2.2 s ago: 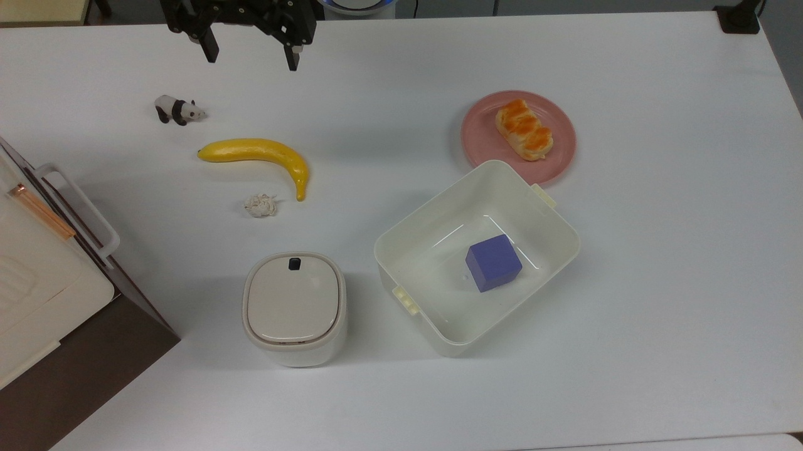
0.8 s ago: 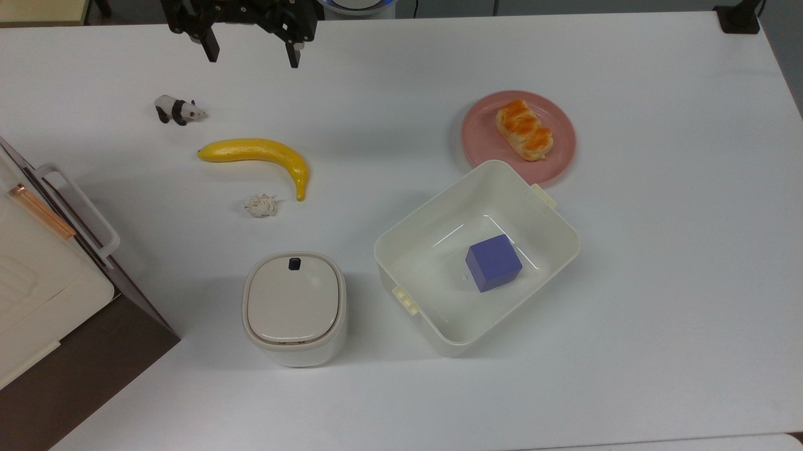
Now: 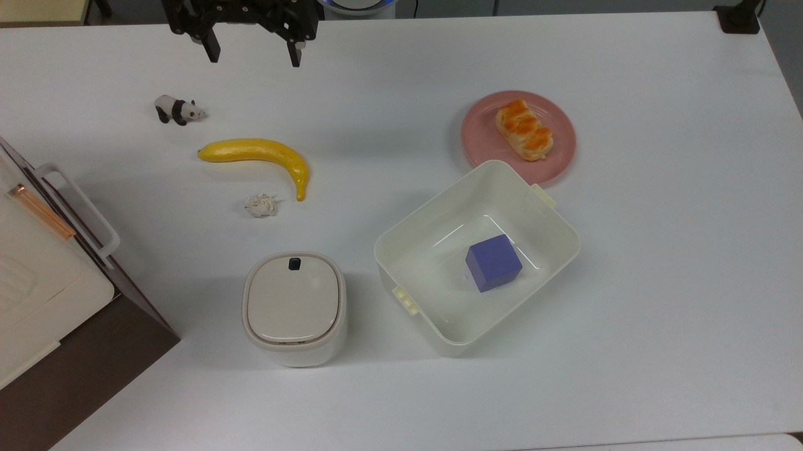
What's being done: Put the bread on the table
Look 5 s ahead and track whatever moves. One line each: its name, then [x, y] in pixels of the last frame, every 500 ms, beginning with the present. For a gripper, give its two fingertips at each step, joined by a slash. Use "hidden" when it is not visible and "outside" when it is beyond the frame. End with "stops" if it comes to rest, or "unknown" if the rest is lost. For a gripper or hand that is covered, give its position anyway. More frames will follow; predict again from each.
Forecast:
gripper: [220, 58]/[293, 61] [219, 58]/[293, 61] [220, 57]/[294, 59] [225, 55]/[299, 54] [328, 51]/[394, 36] [428, 49]/[480, 35] [466, 87]/[515, 75] [495, 111]/[538, 98] [499, 113]/[540, 99] [500, 129]/[531, 117] [513, 128]/[517, 127]

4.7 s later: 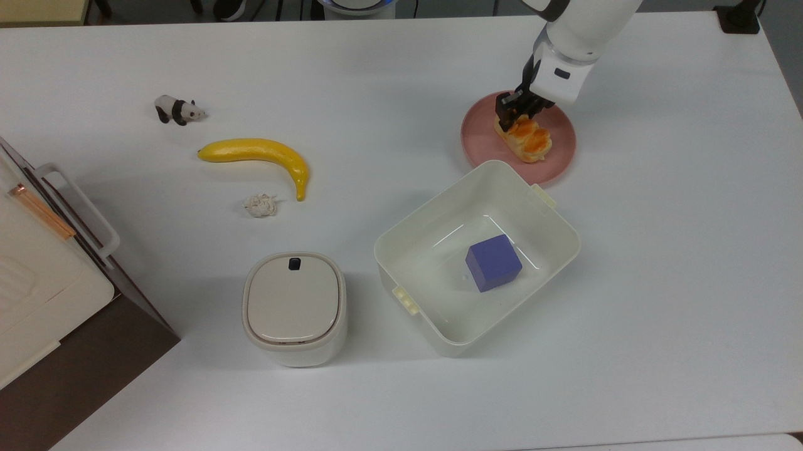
golden bread roll: [523, 133] [517, 134] [469, 112] [411, 128] [382, 155] stops
gripper: [505, 129]/[524, 123] [509, 129]/[513, 127] [464, 88]/[469, 86] [391, 118]/[396, 117] [368, 151]/[372, 149] [362, 151]/[377, 146] [347, 155]/[392, 139] [332, 147]/[387, 136] [298, 114]/[365, 110] [263, 96]/[334, 102] [255, 97]/[327, 105]

